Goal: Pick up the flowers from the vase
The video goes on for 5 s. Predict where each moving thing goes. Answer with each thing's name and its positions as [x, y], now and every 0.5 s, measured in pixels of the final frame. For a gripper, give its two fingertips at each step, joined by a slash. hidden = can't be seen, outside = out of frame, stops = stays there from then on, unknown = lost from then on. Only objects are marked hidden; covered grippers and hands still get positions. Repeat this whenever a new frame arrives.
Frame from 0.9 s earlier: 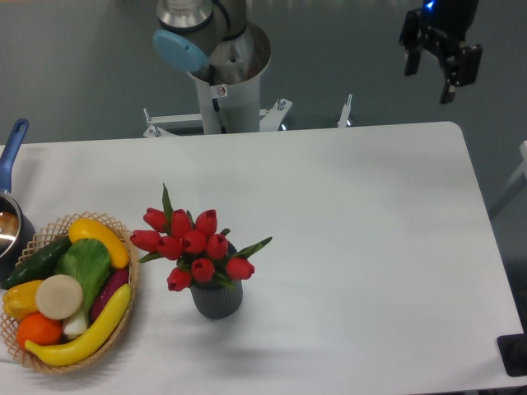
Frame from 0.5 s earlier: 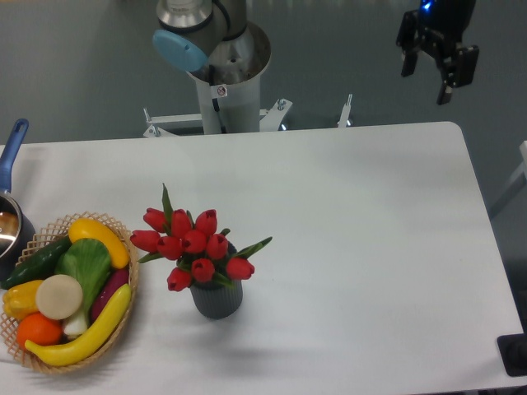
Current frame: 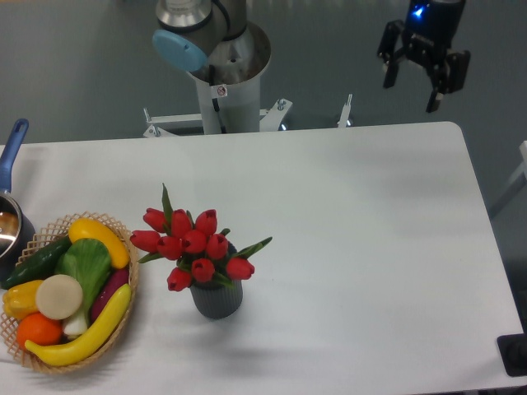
gripper: [429, 110]/[389, 88] [397, 135]/[349, 115] [344, 173]/[299, 148] [288, 218]/[252, 188] [251, 239]/[218, 204] [240, 253]/[206, 216] [233, 264]/[201, 226] [224, 274]/[193, 235] [216, 277]/[189, 242] [207, 271]/[192, 251] [212, 267]/[196, 248]

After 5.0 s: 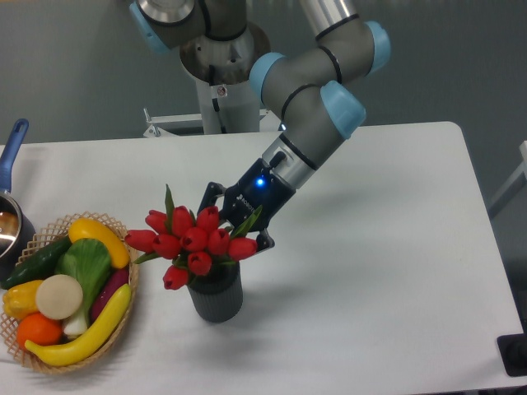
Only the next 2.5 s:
red tulip bouquet: [192, 243] [198, 214] [226, 186] [256, 168] [297, 161] [335, 163]
gripper: [212, 267]/[196, 248] [211, 242]/[191, 223] [227, 224]/[204, 203] [253, 207]/[228, 186] [298, 201]/[271, 181] [341, 208]/[313, 191]

